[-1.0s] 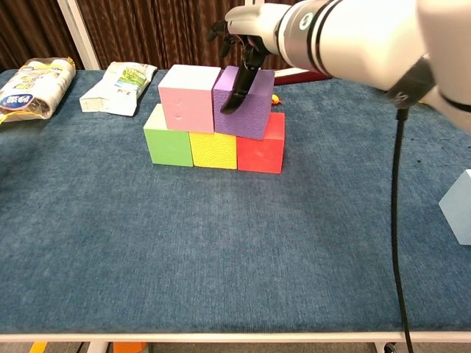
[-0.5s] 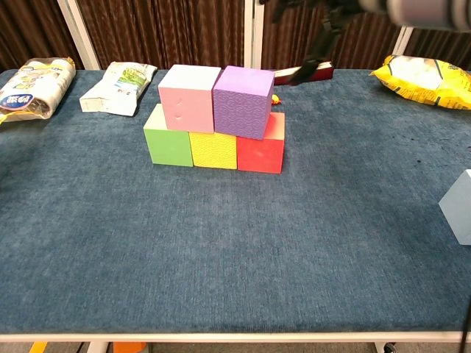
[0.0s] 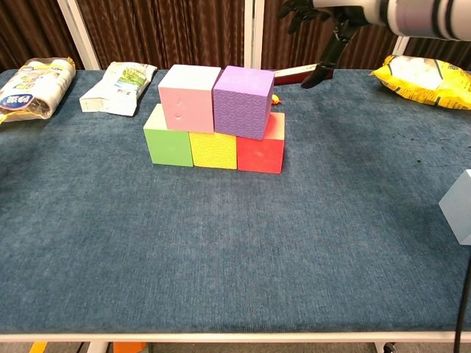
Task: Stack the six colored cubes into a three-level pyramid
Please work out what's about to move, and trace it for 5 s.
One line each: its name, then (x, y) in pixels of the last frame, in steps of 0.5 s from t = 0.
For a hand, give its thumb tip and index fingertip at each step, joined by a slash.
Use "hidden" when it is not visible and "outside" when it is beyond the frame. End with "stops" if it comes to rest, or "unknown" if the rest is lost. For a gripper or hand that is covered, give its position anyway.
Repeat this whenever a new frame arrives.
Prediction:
light blue cube: (470, 207) (470, 207) (470, 207) (470, 207) (470, 207) (470, 207) (470, 207) (470, 206) (470, 184) (405, 41) (303, 38)
black robot hand: (304, 86)/(280, 16) (287, 88)/(262, 21) (273, 89)/(249, 24) (273, 89)/(248, 25) (285, 87)/(259, 18) (432, 118)/(392, 27) (454, 150)/(435, 84) (470, 179)/(468, 134) (470, 173)/(462, 131) (413, 43)/(394, 6) (298, 31)/(293, 2)

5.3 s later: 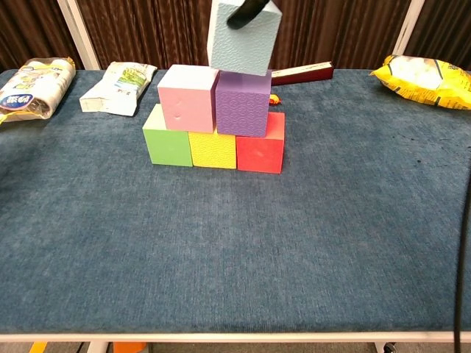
light blue cube: (242, 35) (222, 39) (215, 43) (205, 49) (205, 49) (204, 48) (204, 45) (208, 44) (210, 47) stops
black robot hand: (230, 24)/(233, 0) (205, 32)/(213, 2) (197, 38)/(207, 7) (199, 44)/(204, 13) (219, 54)/(219, 15) (213, 53)/(217, 17) (210, 47)/(218, 16) (213, 48)/(220, 16) (217, 53)/(225, 19) (222, 46)/(228, 16) (236, 12)/(239, 0)

